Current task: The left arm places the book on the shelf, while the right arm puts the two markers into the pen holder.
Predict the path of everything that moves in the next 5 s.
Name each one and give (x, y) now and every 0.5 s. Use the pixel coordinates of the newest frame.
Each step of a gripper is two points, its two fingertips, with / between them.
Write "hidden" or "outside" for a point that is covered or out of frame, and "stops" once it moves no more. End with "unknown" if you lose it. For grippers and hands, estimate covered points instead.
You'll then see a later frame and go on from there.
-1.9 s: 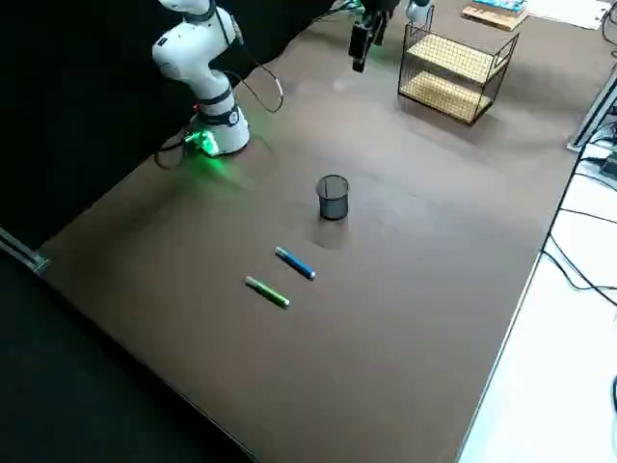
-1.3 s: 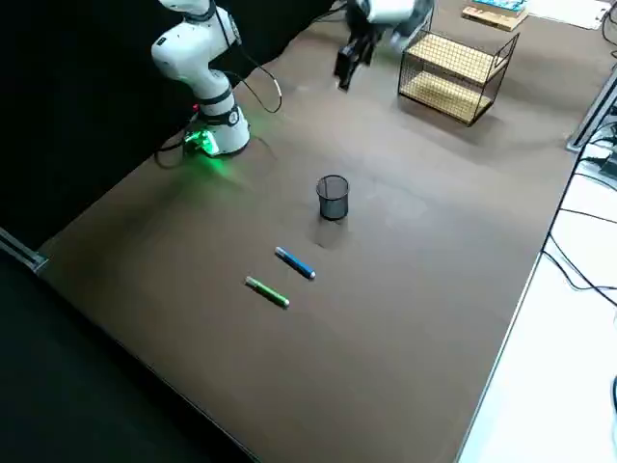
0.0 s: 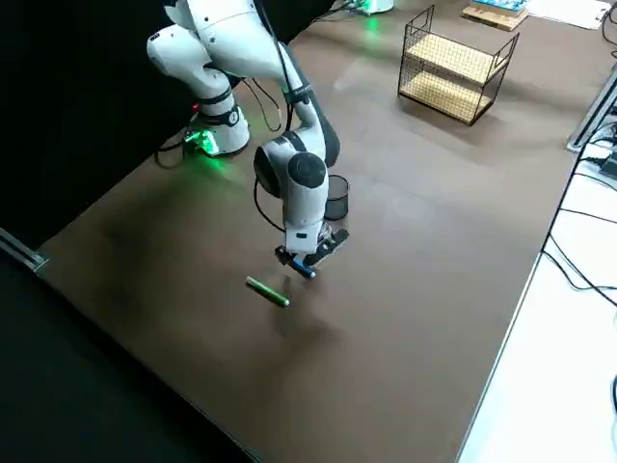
blue marker: (295, 263) (295, 263) (295, 263) (313, 222) (334, 174) (343, 155) (339, 170) (335, 185) (334, 193) stops
blue and white book: (500, 1) (500, 1) (500, 1) (500, 2) (499, 2) (498, 3) hidden hidden hidden hidden (470, 38)
left gripper: (286, 263)/(308, 244) (289, 264)/(304, 251) (292, 265)/(299, 258) (309, 224)/(314, 218) (328, 177)/(333, 170) (337, 157)/(342, 152) (333, 170)/(340, 167) (329, 182)/(338, 183) (316, 208)/(329, 205) (296, 246)/(315, 234) (276, 284)/(301, 263)

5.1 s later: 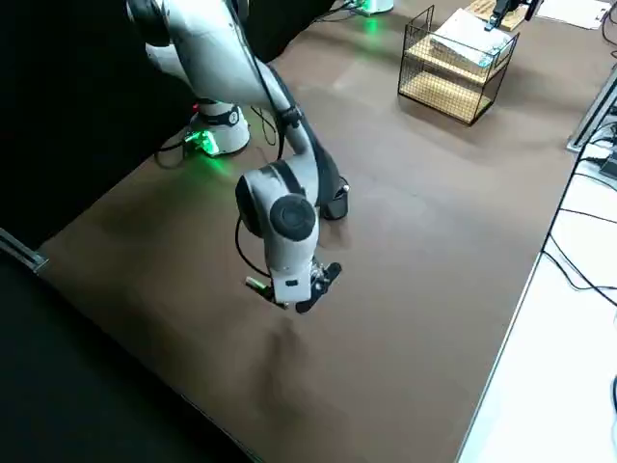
green marker: (267, 291) (267, 291) (267, 291) hidden hidden (331, 173) (331, 184) (331, 191) stops
left gripper: (271, 294)/(297, 271) (268, 294)/(285, 279) (265, 294)/(273, 286) (293, 241)/(299, 235) (315, 195)/(322, 193) (323, 169)/(334, 173) (316, 176)/(341, 182) (316, 175)/(350, 178) (334, 160)/(366, 152) (352, 145)/(382, 126) (356, 114)/(384, 92)
right gripper: (487, 30)/(490, 39) (484, 32)/(487, 40) (481, 34)/(485, 42) (482, 34)/(486, 41) (482, 34)/(487, 41) (484, 34)/(489, 38) (491, 29)/(497, 28) (496, 26)/(502, 21) outside outside outside

